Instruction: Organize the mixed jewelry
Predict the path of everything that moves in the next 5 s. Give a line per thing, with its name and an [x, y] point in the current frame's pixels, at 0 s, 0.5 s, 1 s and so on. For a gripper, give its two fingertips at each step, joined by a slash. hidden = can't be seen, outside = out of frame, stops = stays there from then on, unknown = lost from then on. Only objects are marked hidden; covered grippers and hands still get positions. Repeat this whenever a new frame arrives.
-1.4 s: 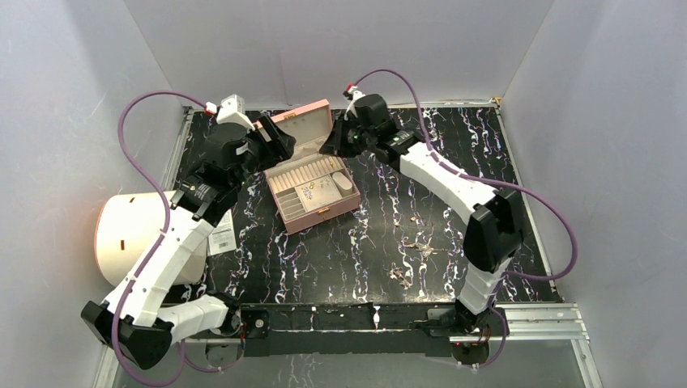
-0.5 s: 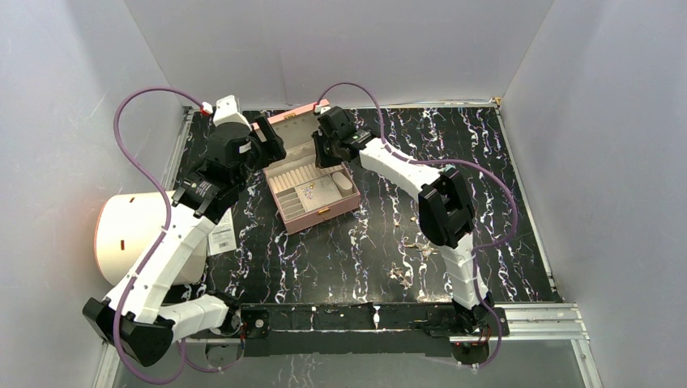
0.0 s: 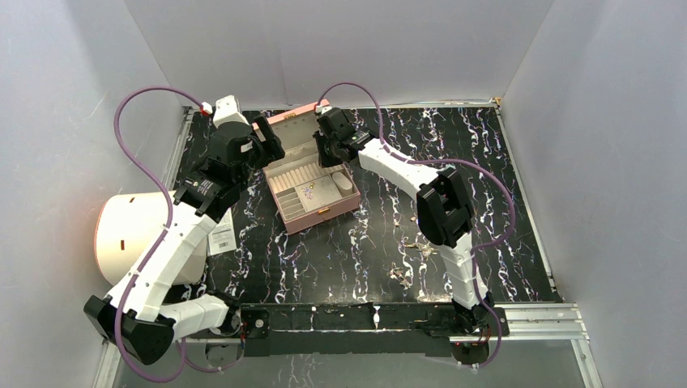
robot's left gripper: [251, 149]/[278, 139] [252, 149]/[280, 139] [253, 150]/[280, 140] [254, 150]/[281, 140] [256, 151]/[282, 141] [256, 151]/[283, 141] [257, 151]/[283, 141] [258, 152]/[284, 142] [259, 152]/[285, 142] [266, 154]/[291, 144] [288, 158]/[314, 152]
robot's right gripper: [322, 163]/[323, 163] [321, 166]/[322, 165] [320, 165]/[322, 165] [319, 167]/[321, 167] [318, 168]/[321, 167] [317, 167]/[321, 166] [318, 167]/[320, 166] [317, 167]/[320, 166] [312, 165]/[322, 163] [326, 165]/[337, 163] [375, 198]/[389, 200]

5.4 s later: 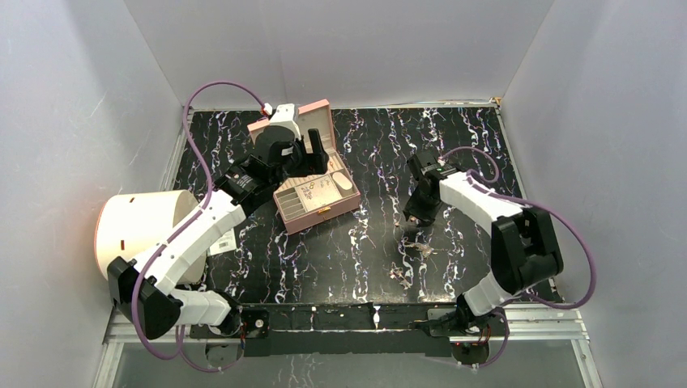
robot's left gripper: [299, 157]/[327, 155] [296, 157]/[325, 156] [296, 157]/[325, 155] [295, 158]/[324, 157] [295, 158]/[324, 157] [295, 158]/[324, 157] [295, 158]/[324, 157] [302, 164]/[329, 163] [321, 181]/[346, 180] stops
robot's right gripper: [409, 220]/[417, 225] [396, 216]/[404, 219] [394, 218]/[397, 218] [398, 219]/[398, 219] [398, 219]/[398, 219] [397, 220]/[399, 220] [398, 221]/[398, 221] [389, 213]/[389, 213] [386, 208]/[386, 208] [380, 205]/[387, 206] [386, 210]/[392, 209]

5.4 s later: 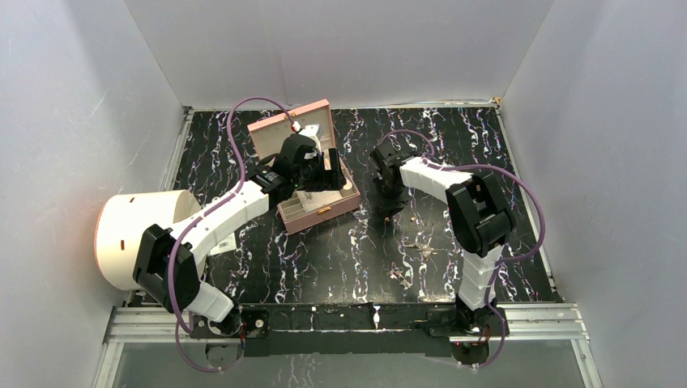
small gold earring: [386, 219] [387, 219] [388, 220] [387, 220] [385, 216] [383, 212] [381, 207] [379, 191] [377, 174] [376, 170] [376, 167]
robot's left gripper: [320, 182]/[345, 181] [320, 182]/[345, 181] [320, 182]/[345, 181] [320, 182]/[345, 181] [320, 182]/[345, 181] [320, 182]/[345, 181] [320, 182]/[346, 181] [333, 178]/[356, 176] [357, 170]/[374, 170] [364, 171]/[376, 170] [369, 171]/[377, 171]
robot's right gripper: [385, 216]/[389, 215] [387, 215]/[387, 215] [387, 216]/[387, 216] [384, 216]/[388, 215] [386, 216]/[387, 216] [387, 216]/[387, 216] [379, 205]/[379, 205] [371, 189]/[371, 189] [371, 173]/[371, 173] [373, 168]/[373, 168] [374, 165]/[374, 165]

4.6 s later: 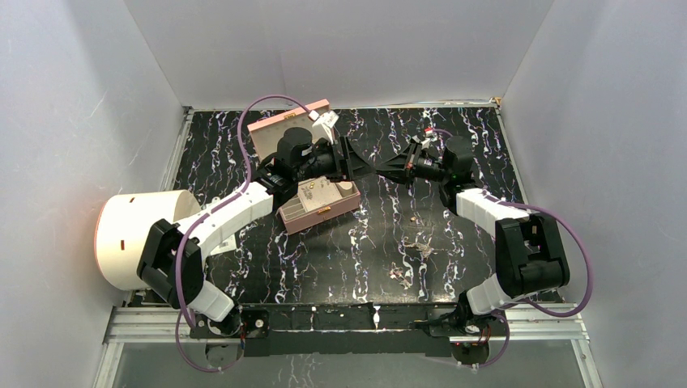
small gold earring: [376, 169] [376, 167] [376, 167] [375, 167] [374, 167] [374, 167] [374, 168] [374, 169] [373, 172] [371, 175] [354, 182]
robot's left gripper: [364, 171]/[376, 170] [369, 171]/[377, 171] [372, 171]/[377, 171] [373, 171]/[378, 171] [373, 173]/[378, 173] [374, 175]/[377, 174] [373, 174]/[377, 174] [373, 173]/[377, 173] [374, 174]/[376, 174] [371, 177]/[373, 177] [358, 183]/[361, 183]

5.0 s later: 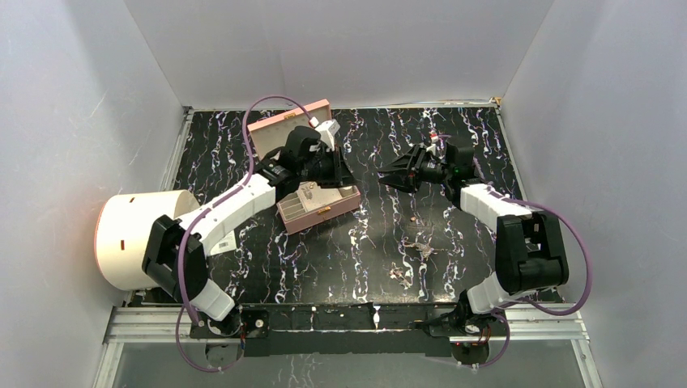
small gold earring: [354, 182] [336, 187] [318, 192] stops
robot's left gripper: [354, 182]/[356, 182] [326, 182]/[329, 182] [312, 194]/[315, 193] stops
robot's right gripper: [379, 170]/[379, 178] [386, 175]/[390, 181] [397, 189]/[403, 193] stops

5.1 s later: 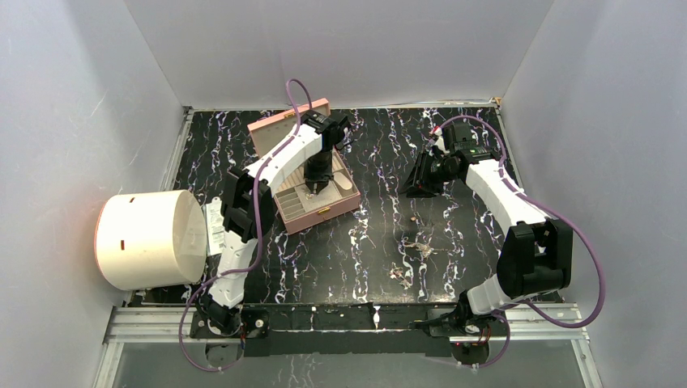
robot's left gripper: [312, 193]/[315, 193] [310, 194]/[314, 194] [308, 195]/[313, 195] [308, 194]/[314, 193] [311, 190]/[320, 188] [299, 176]/[310, 172] [249, 166]/[271, 152] [242, 164]/[265, 151] [243, 165]/[266, 152] [246, 166]/[269, 153] [249, 165]/[272, 153]
robot's right gripper: [401, 191]/[407, 194] [401, 192]/[407, 195] [400, 197]/[406, 200] [400, 197]/[406, 200] [402, 190]/[410, 194] [360, 183]/[372, 183] [308, 196]/[319, 191] [310, 194]/[317, 191] [311, 196]/[317, 193] [314, 196]/[315, 196] [317, 193]/[317, 193]

